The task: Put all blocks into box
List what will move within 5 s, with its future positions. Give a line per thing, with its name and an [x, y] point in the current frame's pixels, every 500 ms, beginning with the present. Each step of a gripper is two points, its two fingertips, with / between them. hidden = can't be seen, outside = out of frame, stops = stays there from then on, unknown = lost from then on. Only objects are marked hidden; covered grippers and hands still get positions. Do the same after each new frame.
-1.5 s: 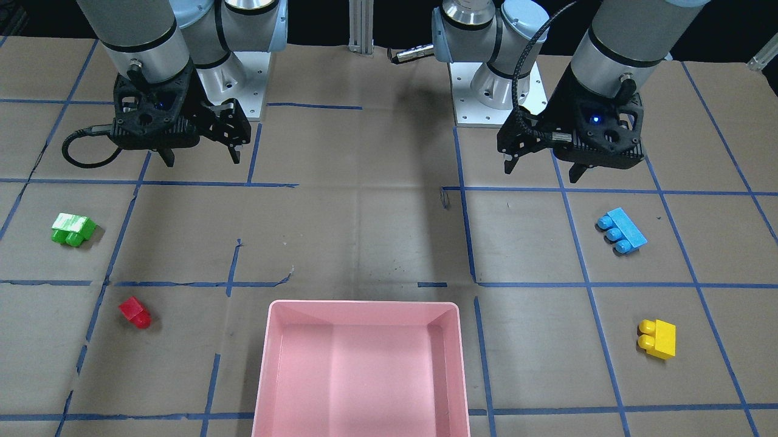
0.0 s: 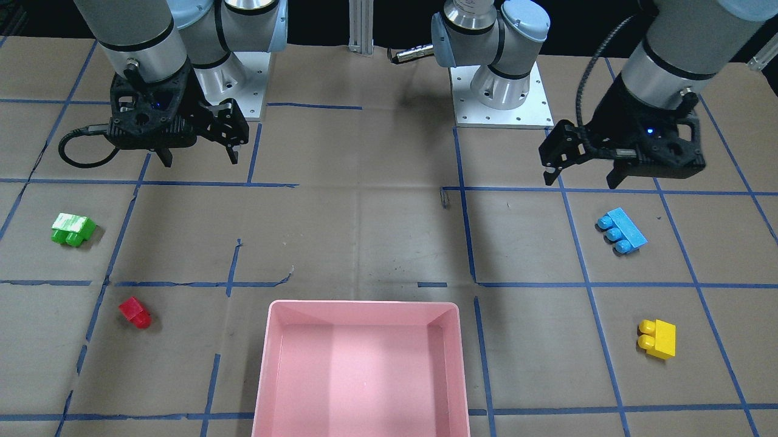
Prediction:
robot's left gripper: [605, 185]/[548, 182] [683, 177]/[632, 185] [732, 163]/[694, 179] [713, 181]/[685, 203] [688, 216]/[663, 239] [659, 231]/[633, 251] [640, 237]/[613, 253] [638, 233]/[611, 249] [634, 231]/[608, 245] [632, 227]/[608, 240] [622, 224]/[611, 230]
robot's right gripper: [235, 162]/[175, 165] [234, 163]/[174, 165] [218, 166]/[158, 167] [137, 177]/[76, 185] [99, 187]/[41, 199] [90, 189]/[38, 212] [75, 210]/[34, 246] [82, 208]/[50, 245] [82, 206]/[53, 242] [81, 210]/[51, 246] [88, 212]/[60, 247]

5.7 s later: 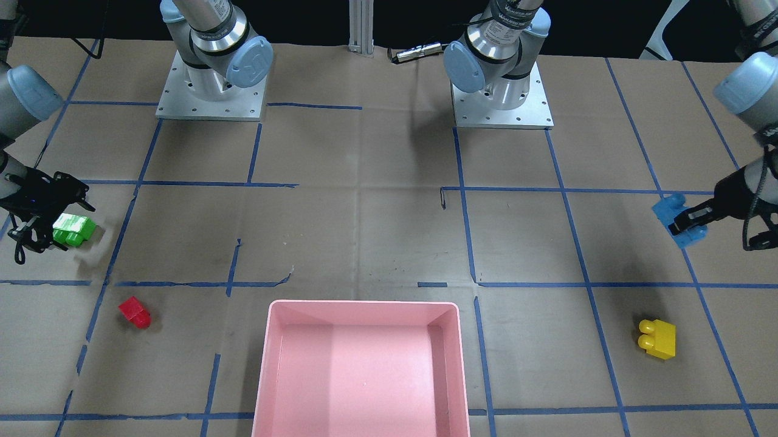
blue block: [678, 220] [626, 255] [574, 291] [515, 322] [451, 350] [388, 379] [384, 375] [383, 369] stops
green block: [73, 229] [73, 229] [73, 229] [72, 231] [70, 232] [68, 234] [57, 241] [46, 248] [52, 261] [125, 292] [260, 341]
robot's left gripper: [682, 227]/[669, 231] [704, 253]/[683, 253] [608, 291]/[586, 287] [489, 331]/[467, 329] [416, 369]/[395, 369] [407, 364]/[378, 367] [441, 352]/[383, 363] [567, 340]/[507, 350] [695, 310]/[640, 312] [752, 302]/[698, 292] [725, 332]/[677, 315]
robot's right gripper: [92, 212]/[66, 247] [94, 217]/[69, 254] [94, 218]/[69, 254] [86, 215]/[62, 251] [81, 219]/[62, 247] [77, 223]/[62, 244] [59, 225]/[47, 241] [49, 227]/[36, 244] [54, 247]/[39, 266] [135, 274]/[116, 296] [282, 324]/[263, 348]

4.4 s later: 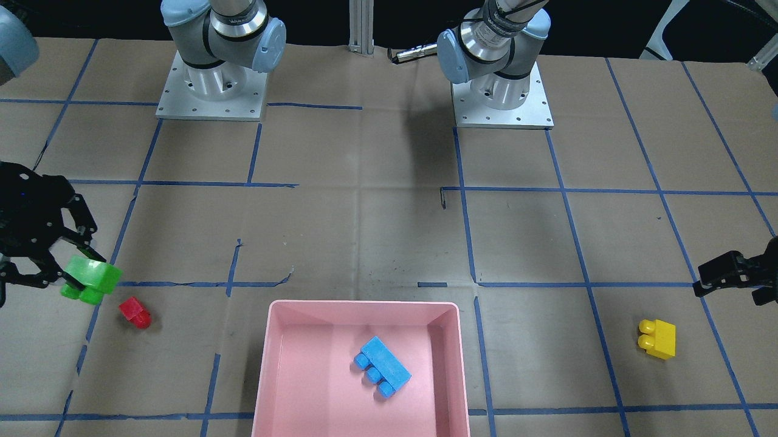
green block: [90, 279] [225, 328] [319, 362] [327, 363] [336, 364] stops
yellow block: [658, 337] [658, 337] [658, 338] [658, 341] [659, 344] [682, 345] [718, 346] [725, 349] [649, 362] [547, 375] [445, 389]
robot's left gripper: [748, 300]/[693, 293] [735, 323]/[685, 307] [696, 345]/[651, 328] [678, 343]/[633, 327] [672, 344]/[633, 329] [673, 346]/[644, 335] [708, 349]/[675, 339] [749, 340]/[714, 337] [644, 360]/[610, 365] [496, 379]/[461, 389] [424, 381]/[391, 393]
robot's right gripper: [104, 265]/[85, 287] [246, 310]/[226, 334] [334, 348]/[316, 370] [348, 342]/[309, 383] [291, 348]/[236, 384] [200, 340]/[136, 356] [153, 306]/[94, 322] [163, 291]/[115, 317] [158, 297]/[112, 324] [157, 299]/[112, 326] [148, 306]/[126, 319]

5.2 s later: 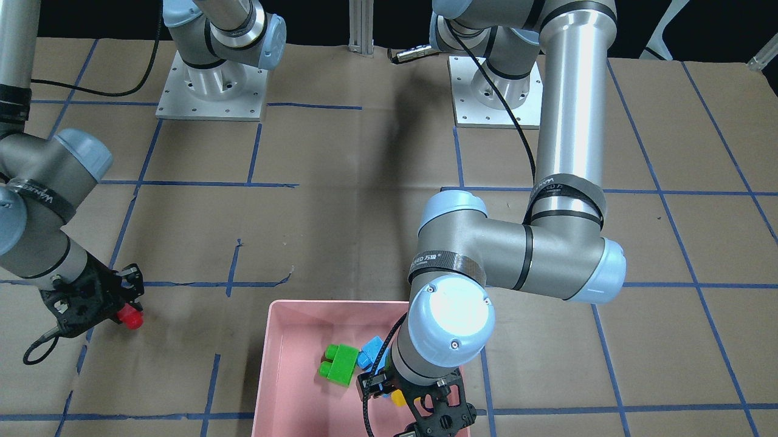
yellow block: [402, 395] [414, 407] [426, 420] [434, 429] stops
red block: [129, 316] [193, 322] [256, 329] [315, 348] [361, 393] [375, 409] [389, 424] [399, 435] stops
robot's left gripper: [418, 375]/[378, 390] [470, 355]/[416, 374] [582, 297]/[522, 305] [589, 220]/[528, 218] [584, 190]/[522, 185] stops
robot's right gripper: [139, 308]/[121, 318] [120, 308]/[99, 319] [214, 320]/[193, 324] [338, 335]/[317, 336] [364, 369]/[323, 372] [358, 355]/[300, 358] [311, 266]/[248, 272] [264, 169]/[205, 173] [250, 160]/[194, 162] stops

